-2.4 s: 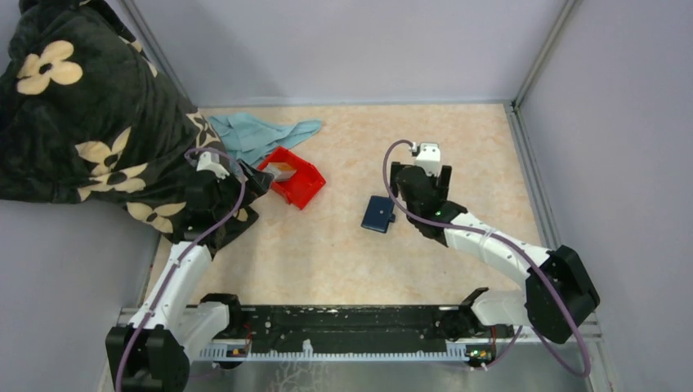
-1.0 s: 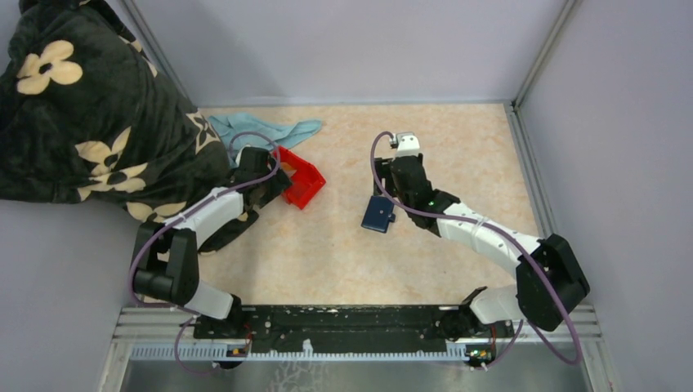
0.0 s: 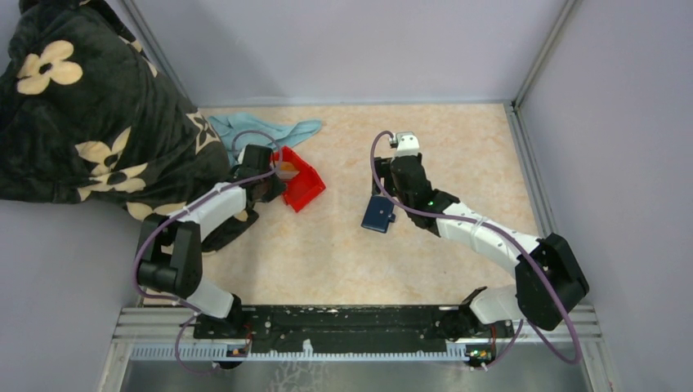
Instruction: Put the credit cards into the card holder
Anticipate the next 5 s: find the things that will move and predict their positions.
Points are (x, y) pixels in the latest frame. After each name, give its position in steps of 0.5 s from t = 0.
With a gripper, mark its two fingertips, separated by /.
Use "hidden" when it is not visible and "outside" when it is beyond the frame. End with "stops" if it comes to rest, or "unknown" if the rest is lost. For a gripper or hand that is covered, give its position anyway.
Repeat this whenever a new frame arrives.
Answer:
red plastic bin: (297, 180) (317, 182) (338, 181) (339, 181) (337, 182) stops
gold credit card: (285, 168) (308, 168) (330, 168) (331, 169) (330, 168) hidden hidden hidden hidden hidden (329, 166)
stack of grey cards: (284, 174) (306, 175) (327, 174) stops
robot's left gripper: (282, 191)/(286, 188) (300, 191)/(303, 190) (320, 191)/(324, 189) (318, 196)/(334, 188) (282, 183)/(305, 171) (280, 177)/(304, 172) (281, 181)/(305, 174) stops
robot's right gripper: (374, 176)/(398, 173) (374, 177)/(398, 174) (374, 180)/(399, 176) (369, 184)/(393, 178) (337, 160)/(360, 151) (315, 166)/(334, 157) (312, 173)/(330, 165) (313, 173)/(328, 167) (316, 171)/(326, 168) (317, 169)/(323, 167) (324, 165)/(326, 164)

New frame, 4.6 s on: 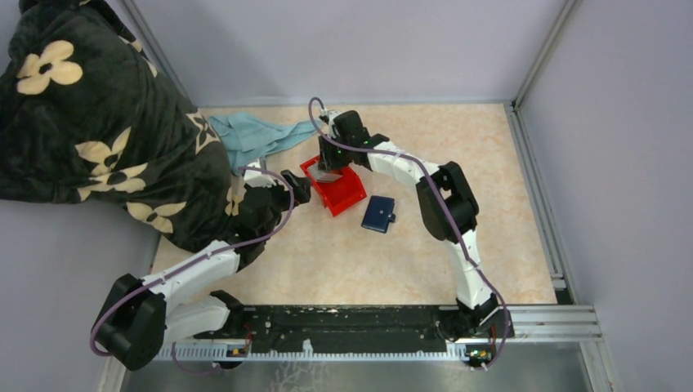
gold credit card: hidden (329, 165) (332, 155) (349, 164) (360, 199) (357, 210) (350, 212) (351, 211) (351, 206) (357, 204) (363, 201)
robot's left gripper: (283, 185)/(308, 177) (282, 182)/(307, 174) (284, 171)/(310, 163) (295, 168)/(318, 167) (322, 183)/(338, 194) (336, 198)/(345, 211) (345, 205)/(348, 212) (348, 211)/(348, 211) (349, 206)/(349, 206) (355, 201)/(355, 201) (359, 203)/(359, 203)
robot's right gripper: (318, 169)/(323, 167) (326, 163)/(327, 162) (331, 147)/(332, 147) (350, 154)/(350, 154) (368, 193)/(369, 193) (364, 199)/(365, 199) (356, 200)/(356, 200) (358, 198)/(358, 197) (363, 192)/(372, 189) (368, 204)/(377, 201) (366, 197)/(372, 195)

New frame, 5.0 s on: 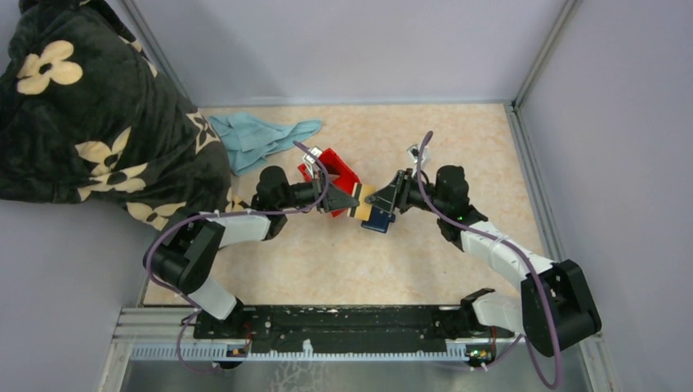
gold credit card: (363, 201) (366, 203) (375, 206) (395, 221) (402, 236) (398, 237) (392, 233) (395, 228) stops
robot's left gripper: (359, 203)/(359, 203) (361, 201)/(361, 201) (358, 201)/(361, 201) (355, 214)/(360, 214) (357, 215)/(363, 216) (356, 211)/(361, 213) (358, 211)/(364, 213) (360, 212)/(365, 214) stops
robot's right gripper: (366, 197)/(372, 195) (365, 198)/(365, 198) (374, 203)/(375, 203) (395, 220)/(395, 220) (404, 236)/(404, 236) (397, 237)/(398, 237) (392, 231)/(393, 231) (398, 227)/(398, 227) (400, 220)/(401, 221) (402, 214)/(403, 214) (399, 221)/(400, 221)

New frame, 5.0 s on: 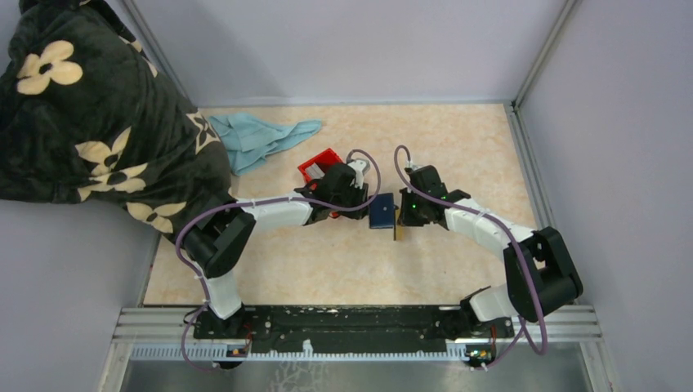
gold credit card: (398, 224) (392, 220) (386, 217) (380, 212) (381, 212) (393, 199) stops
robot's right gripper: (399, 222)/(399, 222) (393, 222)/(393, 222) (386, 212)/(386, 213) (378, 210)/(378, 210) (381, 212)/(382, 212) (393, 195)/(393, 195) (398, 200)/(398, 200) (390, 200)/(390, 200) (388, 200)/(388, 200) (397, 199)/(397, 199) (396, 197)/(397, 197)

